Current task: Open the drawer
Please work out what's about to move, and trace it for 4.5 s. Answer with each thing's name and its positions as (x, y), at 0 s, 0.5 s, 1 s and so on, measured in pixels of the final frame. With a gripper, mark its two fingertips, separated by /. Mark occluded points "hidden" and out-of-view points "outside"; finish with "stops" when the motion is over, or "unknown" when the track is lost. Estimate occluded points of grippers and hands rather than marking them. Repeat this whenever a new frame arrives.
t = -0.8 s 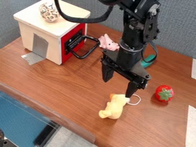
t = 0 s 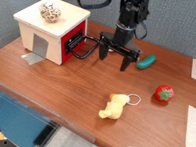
wooden drawer with red front: (61, 35) (61, 35) (61, 35) (61, 35) (66, 37) (83, 45) (88, 47) (89, 48) stops
black robot gripper: (102, 60)/(122, 70) (93, 50)/(111, 62) (87, 47)/(103, 59) (85, 54)/(97, 63) (92, 60)/(96, 64) (111, 65)/(116, 69) (116, 66)/(122, 70) (117, 67)/(123, 71) (117, 69)/(123, 73) (119, 60)/(131, 68)

